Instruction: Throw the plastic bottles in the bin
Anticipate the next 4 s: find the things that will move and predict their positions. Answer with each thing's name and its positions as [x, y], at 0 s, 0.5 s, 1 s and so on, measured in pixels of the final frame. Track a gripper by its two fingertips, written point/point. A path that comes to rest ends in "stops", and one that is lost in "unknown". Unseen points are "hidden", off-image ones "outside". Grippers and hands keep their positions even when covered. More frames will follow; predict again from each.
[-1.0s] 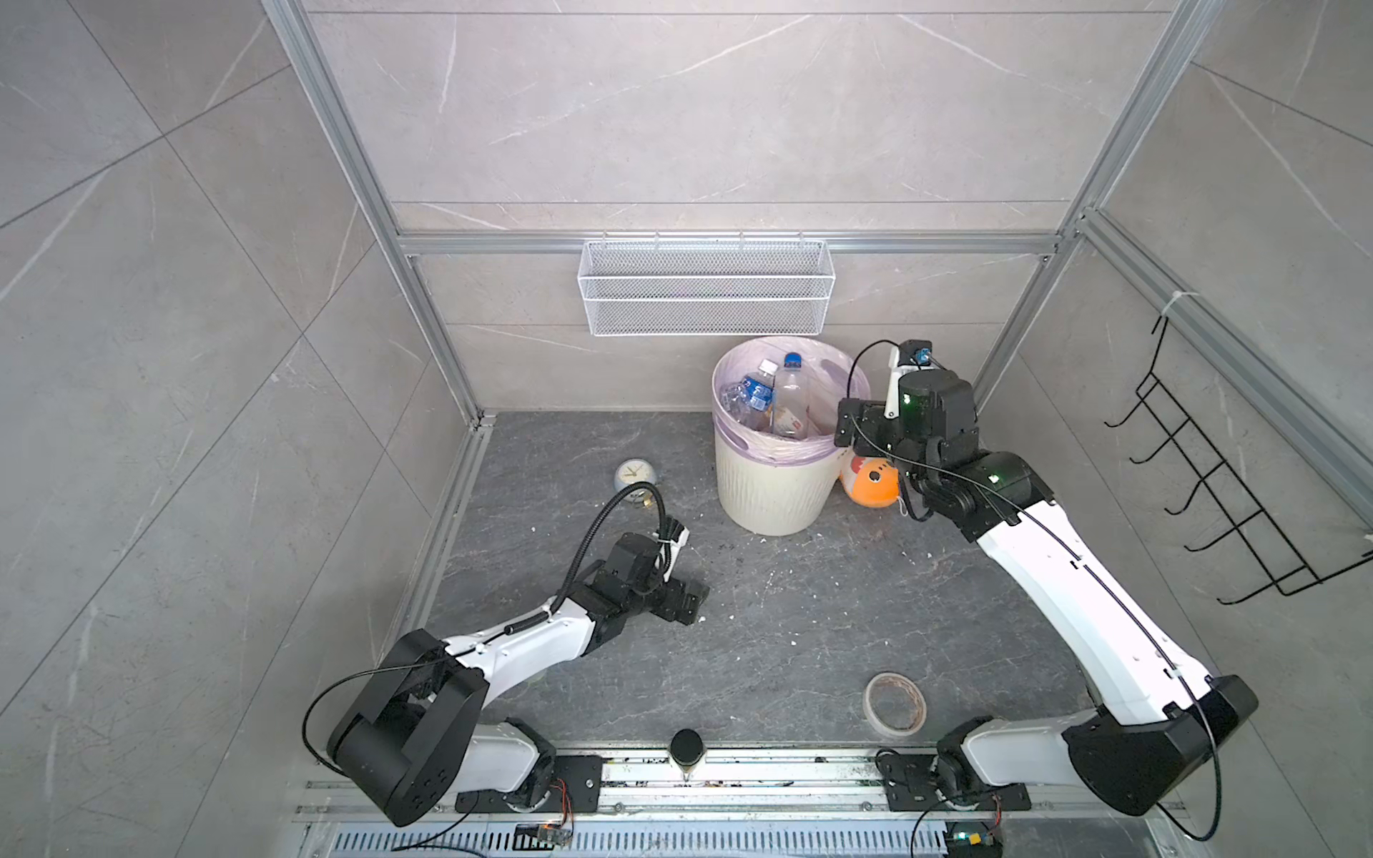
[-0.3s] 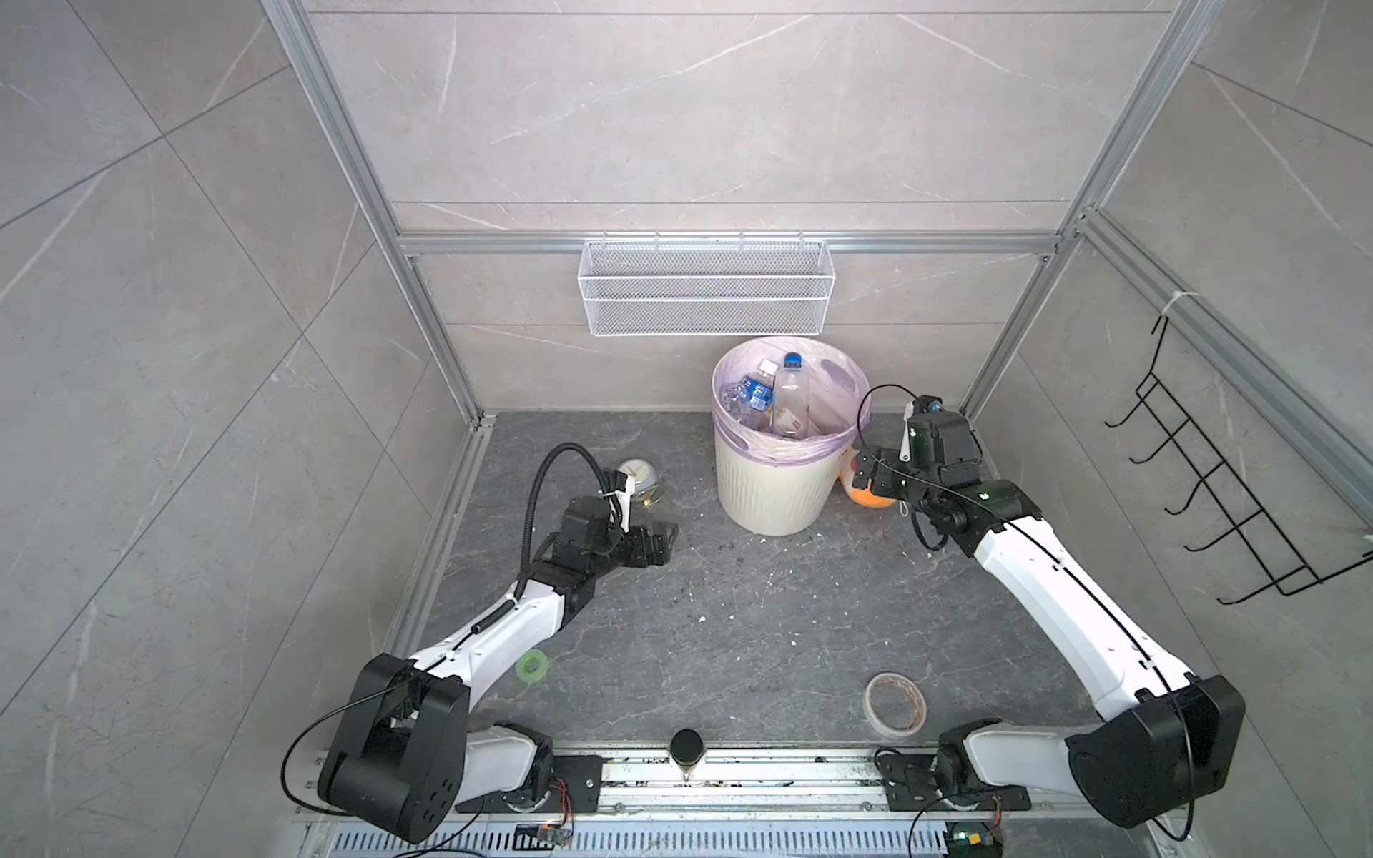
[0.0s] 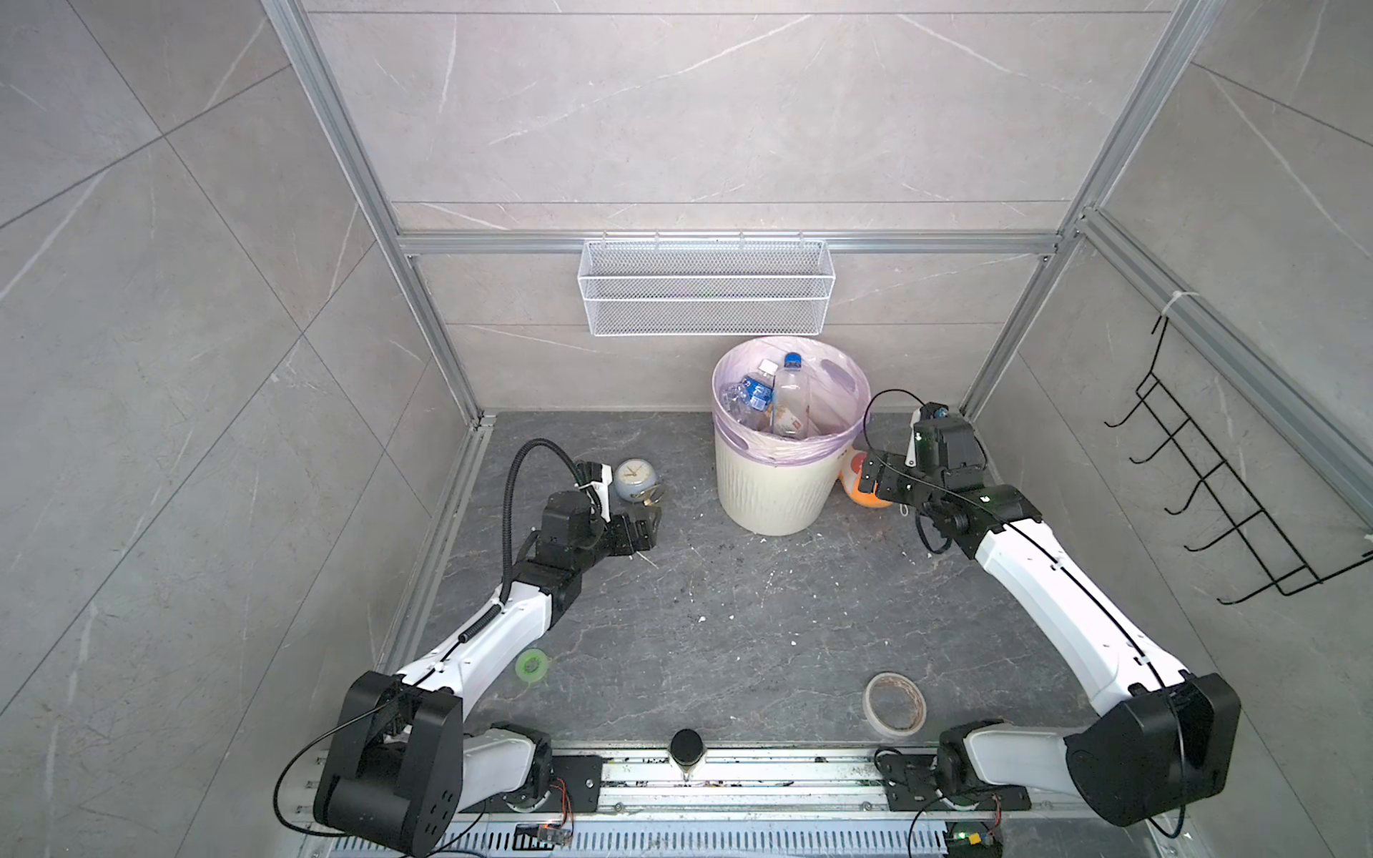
left gripper: [659, 513]/[654, 547] [626, 501]/[632, 532] [603, 521]/[611, 555] [584, 545]/[592, 581] [586, 548]/[586, 582] [584, 536]/[584, 568] stops
right gripper: [867, 457]/[860, 489] [876, 468]/[868, 500] [878, 489]/[870, 520] [857, 501]/[851, 531] [842, 521]/[837, 551] [852, 519]/[848, 549] [858, 528]/[854, 558] [857, 538]/[854, 568] [856, 541]/[854, 571]

